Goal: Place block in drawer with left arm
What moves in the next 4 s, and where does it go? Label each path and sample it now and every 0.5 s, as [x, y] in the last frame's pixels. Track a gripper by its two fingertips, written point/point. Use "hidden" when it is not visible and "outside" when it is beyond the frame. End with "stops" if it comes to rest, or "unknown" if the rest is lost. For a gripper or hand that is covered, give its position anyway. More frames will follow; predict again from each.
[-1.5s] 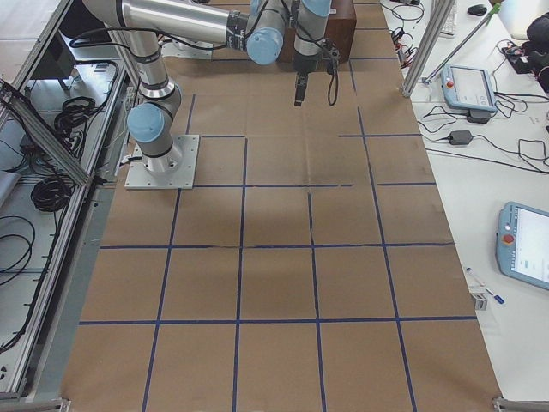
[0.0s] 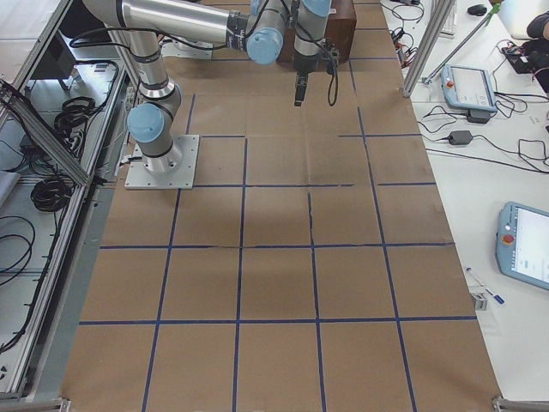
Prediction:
robot's left gripper: outside outside outside outside outside outside/[299, 2] outside/[297, 1] outside/[291, 1] outside/[290, 0]

